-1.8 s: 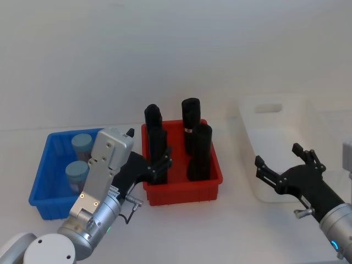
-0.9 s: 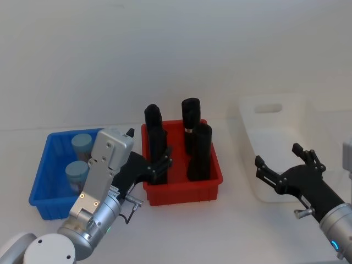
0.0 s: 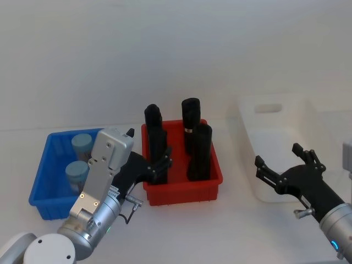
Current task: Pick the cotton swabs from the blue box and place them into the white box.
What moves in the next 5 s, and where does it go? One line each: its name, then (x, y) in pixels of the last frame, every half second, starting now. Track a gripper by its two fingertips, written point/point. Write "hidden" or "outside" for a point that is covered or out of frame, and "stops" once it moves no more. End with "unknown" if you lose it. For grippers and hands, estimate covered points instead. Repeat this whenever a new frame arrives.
cotton swab jar with blue lid: (80, 178) (80, 178) (80, 178) hidden hidden (80, 178) (80, 178) (79, 178) (79, 173) (83, 162) (98, 147)
robot's left gripper: (131, 134)/(167, 150) (130, 133)/(166, 150) (123, 131)/(158, 146) (101, 135)/(135, 146) (75, 146)/(108, 153) (63, 156)/(95, 161) (59, 161)/(91, 166) (62, 165)/(89, 168) (66, 164)/(86, 167) (69, 145)/(90, 149) (86, 127)/(106, 135)

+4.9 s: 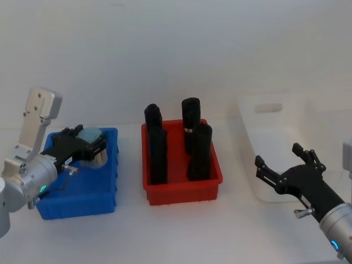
cotton swab jar with blue lid: (92, 148) (118, 142) (142, 138) (157, 139) (163, 139) (164, 140) (164, 140) (164, 140) (164, 140) (163, 139) (160, 138)
robot's left gripper: (82, 129)/(103, 137) (106, 119)/(126, 129) (137, 115)/(155, 129) (152, 115)/(168, 131) (156, 115)/(172, 131) (157, 116)/(173, 132) stops
robot's right gripper: (258, 160)/(293, 147) (258, 160)/(293, 147) (258, 160)/(293, 147) (256, 160)/(292, 147) (231, 165)/(265, 146) (194, 173)/(225, 145) (178, 173)/(207, 142) (165, 169)/(193, 139) (154, 166)/(181, 137) (151, 158)/(169, 139) (147, 156)/(165, 137)

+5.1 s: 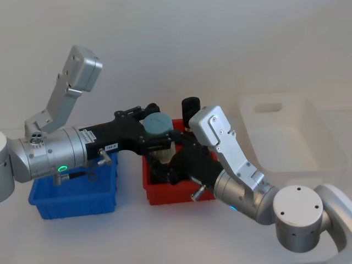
cotton swab jar with blue lid: (160, 138) (163, 137) (174, 133) (224, 121) (273, 109) (304, 113) (299, 148) (289, 170) stops
robot's left gripper: (155, 114)/(176, 134) (153, 112)/(177, 136) (153, 112)/(177, 136) (153, 112)/(177, 136) (153, 112)/(177, 136) (153, 112)/(177, 136) (153, 112)/(177, 136) (153, 112)/(177, 136) (153, 112)/(177, 136) (151, 115)/(177, 139) (147, 120)/(176, 143)
robot's right gripper: (147, 156)/(165, 137) (151, 155)/(169, 136) (162, 148)/(181, 131) (197, 132)/(218, 119) (259, 119)/(283, 110) (297, 122)/(320, 117) (284, 134)/(309, 127) (272, 137)/(303, 127) (279, 125)/(312, 116) (277, 130)/(311, 121) (271, 141)/(305, 131)

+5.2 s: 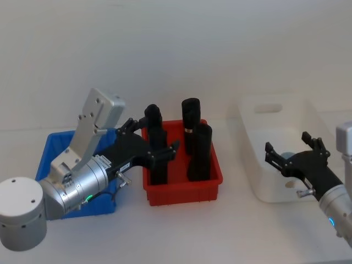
black plastic bag roll: (200, 152) (200, 152) (200, 152) (200, 152) (200, 152) (200, 152) (200, 152) (200, 152) (199, 152) (198, 148) (206, 136)
robot's left gripper: (145, 122)/(175, 144) (139, 128)/(172, 147) (133, 133)/(168, 150) stops
robot's right gripper: (267, 146)/(302, 135) (259, 158)/(294, 146) (258, 160)/(293, 147) (258, 159)/(293, 147) (247, 158)/(281, 142) (230, 152)/(261, 135) (213, 146)/(240, 129) (195, 144)/(220, 126) (182, 146)/(203, 129) (183, 140)/(194, 131) (189, 120)/(198, 114)

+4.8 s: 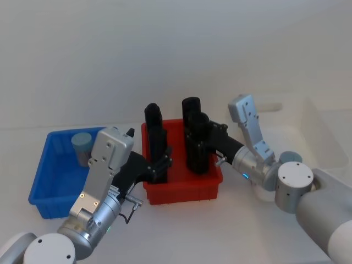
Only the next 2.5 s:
black plastic bag roll: (198, 143) (218, 127) (237, 110) (254, 116) (269, 136) (274, 156)
robot's right gripper: (185, 128)/(195, 121) (200, 105)/(209, 99) (224, 90)/(235, 85) (256, 83)/(268, 79) (265, 85)/(282, 80) (261, 87)/(293, 78)

